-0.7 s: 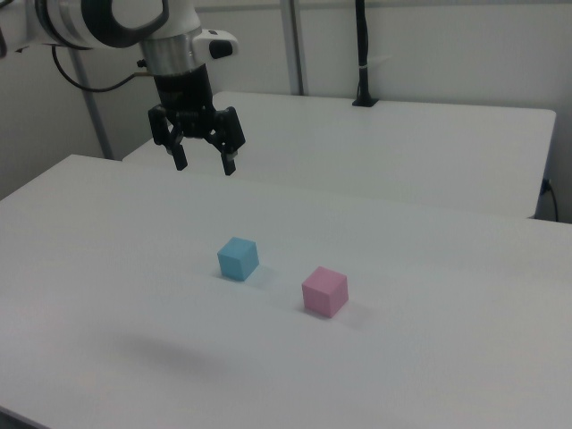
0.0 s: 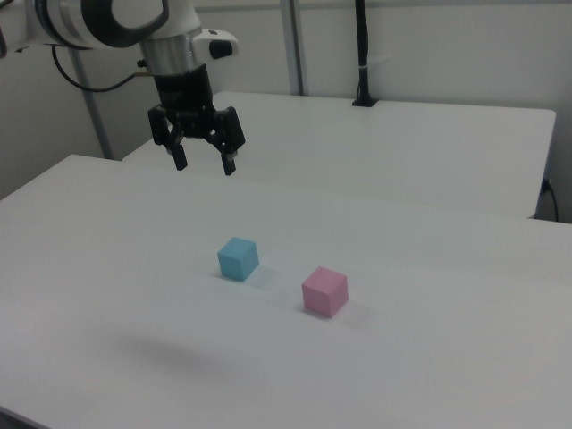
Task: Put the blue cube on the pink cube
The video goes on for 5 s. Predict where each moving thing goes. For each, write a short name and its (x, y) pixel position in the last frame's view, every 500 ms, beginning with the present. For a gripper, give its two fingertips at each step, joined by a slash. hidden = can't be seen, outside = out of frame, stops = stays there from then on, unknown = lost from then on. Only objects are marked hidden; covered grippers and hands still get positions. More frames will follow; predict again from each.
blue cube: (238, 258) (238, 258) (238, 258) (238, 258) (238, 258) (238, 258) (238, 258) (253, 249) (270, 239) (286, 229) (309, 255)
gripper: (229, 173)/(185, 168) (229, 173)/(185, 168) (231, 174)/(184, 172) (241, 195)/(194, 192) (244, 217)/(206, 210) (243, 239)/(209, 230) (247, 251)/(213, 246) (246, 258)/(218, 252) (248, 250)/(229, 245) (289, 229)/(269, 225) (316, 256)/(294, 252)

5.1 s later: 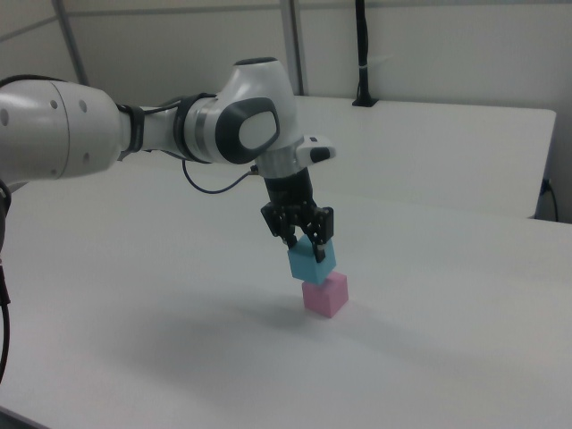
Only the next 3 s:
blue cube: (312, 259) (319, 265) (327, 270) stops
gripper: (320, 259)/(297, 256) (331, 270)/(308, 266) (337, 271)/(311, 266) (342, 255)/(305, 246) (283, 197)/(246, 187) (253, 177)/(214, 169) (245, 174)/(204, 168)

